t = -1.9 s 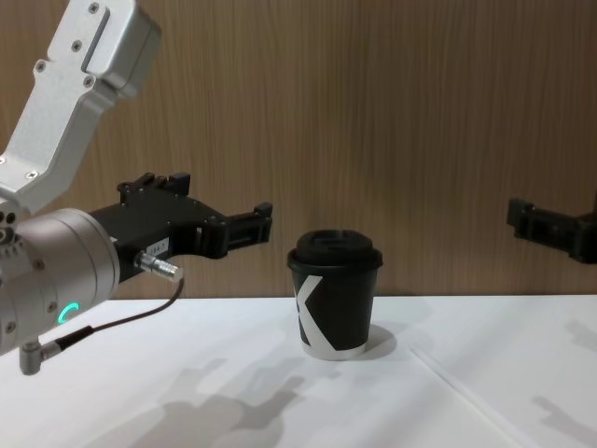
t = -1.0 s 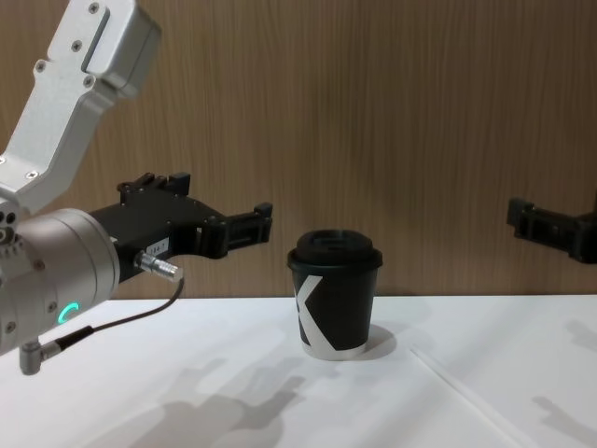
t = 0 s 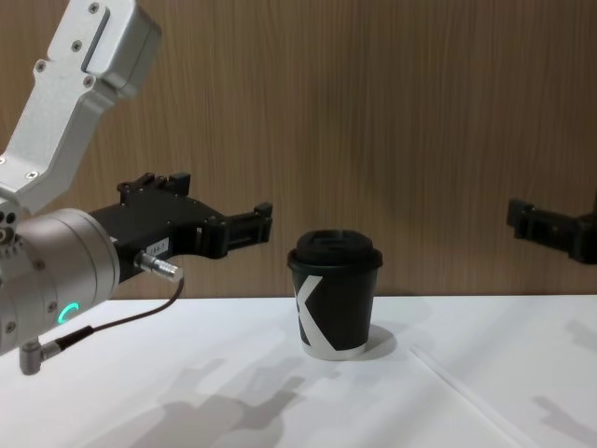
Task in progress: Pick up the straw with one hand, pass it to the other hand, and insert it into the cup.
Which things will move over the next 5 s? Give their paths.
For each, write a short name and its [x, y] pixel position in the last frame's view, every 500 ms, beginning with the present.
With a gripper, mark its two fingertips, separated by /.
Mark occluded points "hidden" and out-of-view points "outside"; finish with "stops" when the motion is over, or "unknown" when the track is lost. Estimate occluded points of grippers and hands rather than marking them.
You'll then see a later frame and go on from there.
right gripper: [516, 213]/[595, 195] [517, 243]/[595, 221] [522, 290]/[595, 263] [515, 326]/[587, 300] [498, 369]/[570, 336] [486, 409]/[558, 369] [480, 425]/[553, 385] [479, 429]/[554, 390] [480, 437]/[554, 398] [481, 446]/[554, 406] [480, 446]/[553, 410]

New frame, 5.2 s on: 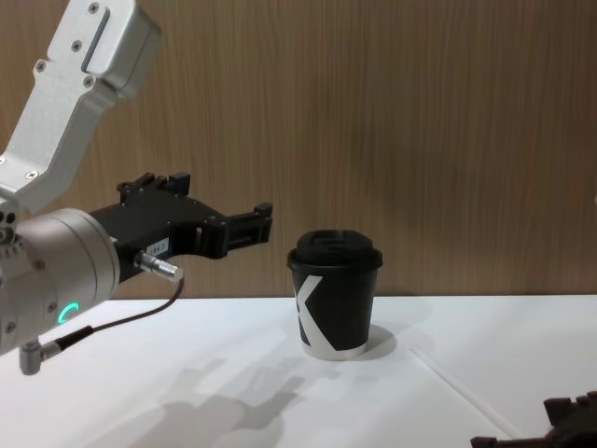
white straw: [474, 401] [474, 401] [474, 401] [474, 401] [458, 402] [448, 403] [494, 389] [552, 331] [564, 256] [552, 184] [497, 131]
right gripper: [480, 446]/[553, 412] [482, 446]/[555, 415] [487, 446]/[553, 422] [499, 446]/[543, 429] [516, 445]/[533, 437] [524, 443]/[532, 439] [563, 425]/[571, 421] outside outside outside [594, 188]/[595, 185]

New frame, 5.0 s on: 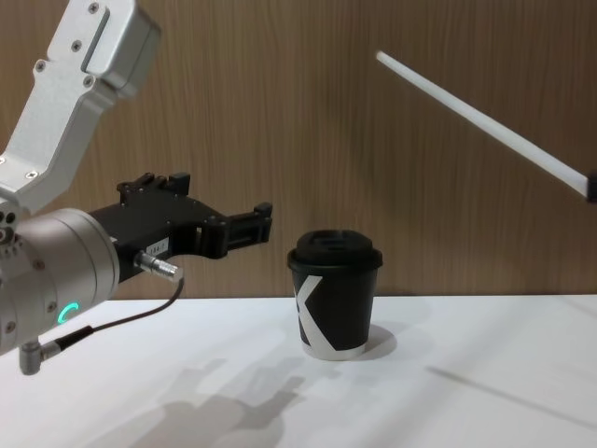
white straw: [497, 131] [445, 97] [406, 80] [386, 72] [378, 70] stops
left gripper: [183, 181]/[265, 211] [183, 181]/[265, 211] [183, 181]/[265, 211] [184, 181]/[266, 211] [189, 180]/[271, 211] [201, 147]/[283, 167] [206, 117]/[286, 126] [190, 91]/[265, 91] [199, 61]/[268, 54] [232, 33]/[291, 20] [261, 21]/[316, 9]
right gripper: [594, 188]/[595, 185] [537, 151]/[544, 147] [485, 128]/[494, 125] [454, 115]/[462, 111] [443, 110]/[451, 106] stops

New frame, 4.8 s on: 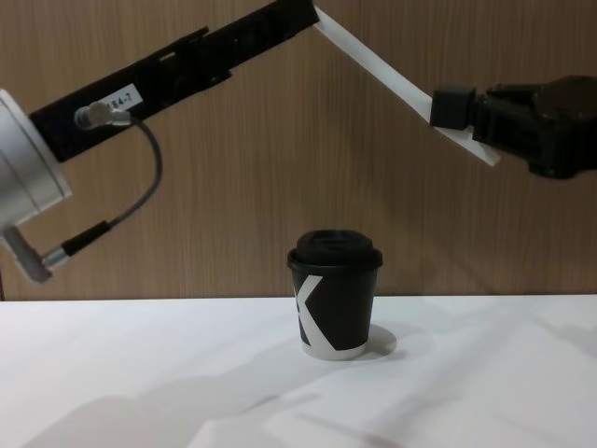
white straw: [376, 67] [376, 66] [376, 69] [376, 69] [376, 69] [375, 71] [373, 72] [360, 80] [346, 88] [347, 106] [334, 116]
left gripper: [253, 23]/[308, 10] [273, 19]/[328, 7] [281, 5]/[333, 0] [267, 1]/[317, 0] [271, 0]/[302, 0] [282, 1]/[295, 0] [288, 2]/[293, 0] [287, 3]/[291, 0] [285, 3]/[289, 0] [299, 13]/[303, 11] [309, 25]/[313, 25]
right gripper: [439, 109]/[448, 105] [439, 109]/[448, 105] [439, 109]/[448, 105] [439, 109]/[448, 105] [439, 109]/[448, 105] [439, 109]/[448, 105] [439, 109]/[448, 105] [429, 112]/[446, 101] [416, 118]/[445, 96] [409, 125]/[454, 91] [408, 126]/[456, 91]

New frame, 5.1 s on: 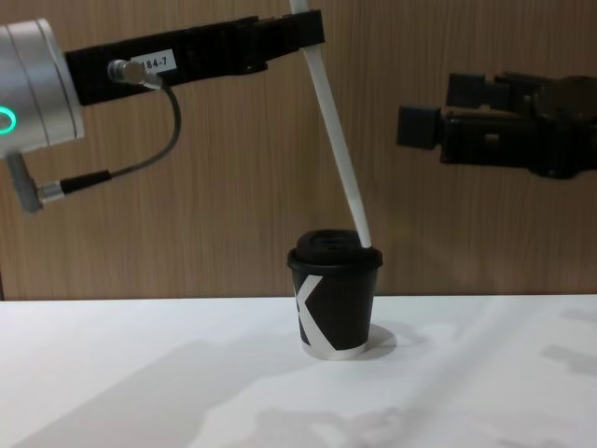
white straw: [331, 118] [309, 109] [316, 108] [324, 107] [331, 111] [334, 116] [335, 120] [335, 125] [336, 131] [337, 198] [338, 252]
left gripper: [311, 28]/[315, 28] [307, 31]/[313, 34] [317, 37]/[324, 40] [326, 44]/[333, 48] [332, 54]/[339, 57] [335, 64]/[342, 67] [335, 72]/[342, 75] [335, 82]/[343, 85] [336, 90]/[343, 91] [329, 88]/[357, 97] [321, 87]/[371, 103]

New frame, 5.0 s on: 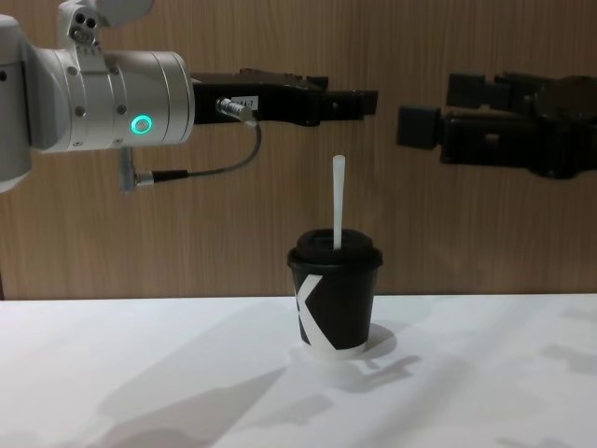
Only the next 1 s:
left gripper: [321, 87]/[371, 103] [312, 89]/[376, 112] [302, 92]/[369, 119]
right gripper: [408, 126]/[456, 91] [403, 91]/[459, 71] [404, 0]/[462, 0]

